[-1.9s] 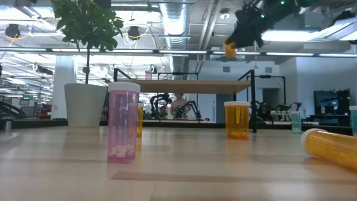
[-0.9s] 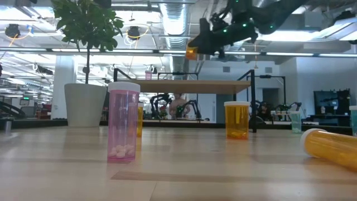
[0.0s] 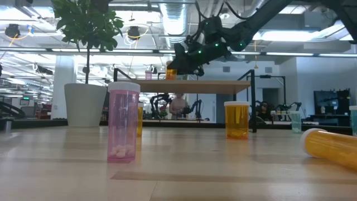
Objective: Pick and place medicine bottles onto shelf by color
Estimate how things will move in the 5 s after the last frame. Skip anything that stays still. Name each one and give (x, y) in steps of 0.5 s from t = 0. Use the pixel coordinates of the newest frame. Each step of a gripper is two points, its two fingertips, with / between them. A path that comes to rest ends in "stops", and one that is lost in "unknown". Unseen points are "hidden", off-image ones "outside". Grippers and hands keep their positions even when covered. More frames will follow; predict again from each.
robot's left gripper: outside outside outside outside outside outside outside (136, 1)/outside (145, 31)/(138, 17) (147, 42)/(140, 28) (147, 42)/(141, 27)
robot's right gripper: (168, 66)/(173, 70) (169, 71)/(176, 74) (169, 72)/(176, 76) (169, 73)/(177, 77) (171, 71)/(179, 76) (180, 67)/(188, 73) (186, 44)/(194, 52) (199, 22)/(207, 34) (205, 12)/(213, 27) outside/(223, 8) outside/(223, 17)

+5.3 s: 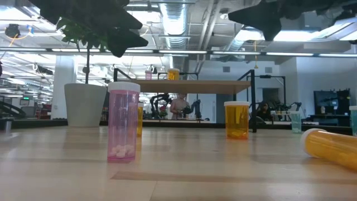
robot's left gripper: (147, 42)/(141, 28) (145, 51)/(140, 40) (143, 89)/(138, 82) (142, 99)/(137, 95) (149, 81)/(143, 74) (154, 67)/(147, 58) (158, 58)/(151, 49) (161, 43)/(154, 32) (164, 37)/(157, 26) (163, 12)/outside (158, 4)/outside
robot's right gripper: outside/(228, 19) (223, 8)/(222, 29) stops

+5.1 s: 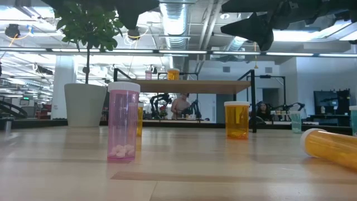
robot's left gripper: (158, 2)/outside (158, 2)/outside (158, 2)/outside (158, 2)/outside (158, 1)/outside outside outside outside outside outside outside
robot's right gripper: (222, 9)/(222, 31) (222, 9)/(222, 31) (222, 9)/(222, 31) (222, 9)/(222, 31) (222, 9)/(222, 30) (222, 9)/(222, 31) (222, 9)/(222, 31) (220, 13)/(220, 34) (219, 21)/(222, 40) (247, 33)/(250, 58) (282, 36)/(283, 63)

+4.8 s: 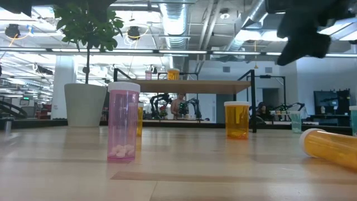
robot's left gripper: outside outside (133, 22)/outside (139, 80)/(98, 62) (145, 94)/(105, 81) (138, 92)/(109, 84) (137, 92)/(109, 83) (137, 92)/(109, 83) (138, 92)/(112, 82) (148, 79)/(123, 68) (141, 95)/(110, 86)
robot's right gripper: (278, 39)/(280, 65) (274, 33)/(274, 58) (241, 27)/(238, 45) (232, 8)/(229, 24) (235, 3)/(231, 20) (235, 3)/(231, 20) stops

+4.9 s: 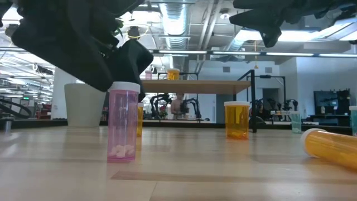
pink pill bottle with white cap: (123, 122) (123, 122) (132, 100) (141, 78) (148, 62) (147, 68) (146, 74) stops
robot's left gripper: (140, 96)/(109, 87) (138, 106)/(113, 101) (149, 53)/(138, 45) (148, 41)/(149, 39) (147, 65)/(149, 64) (144, 72)/(146, 71) (143, 72)/(147, 71) (139, 58)/(143, 56) (121, 2)/outside (111, 12)/outside (121, 14)/(115, 3)
robot's right gripper: (234, 6)/(230, 22) (234, 6)/(230, 22) (234, 6)/(230, 22) (233, 7)/(230, 22) (233, 7)/(230, 22) (233, 7)/(230, 22) (233, 7)/(230, 22) (233, 7)/(230, 22) outside outside outside

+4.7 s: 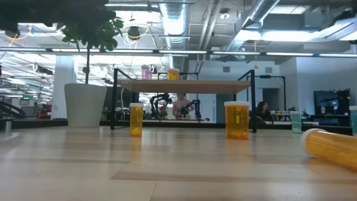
pink pill bottle with white cap: hidden (332, 127) (324, 130) (310, 135) (288, 115) (256, 55) (201, 0) hidden hidden (190, 0) (190, 0)
robot's left gripper: (115, 14)/(108, 2) (125, 14)/(119, 3) (128, 19)/(122, 8) (127, 18)/(121, 7) (127, 18)/(121, 7) (128, 13)/(122, 0) outside outside outside outside outside
robot's right gripper: outside outside outside (298, 115)/(304, 119) (313, 155)/(317, 154) (264, 73)/(267, 80) outside/(191, 1) outside outside outside outside

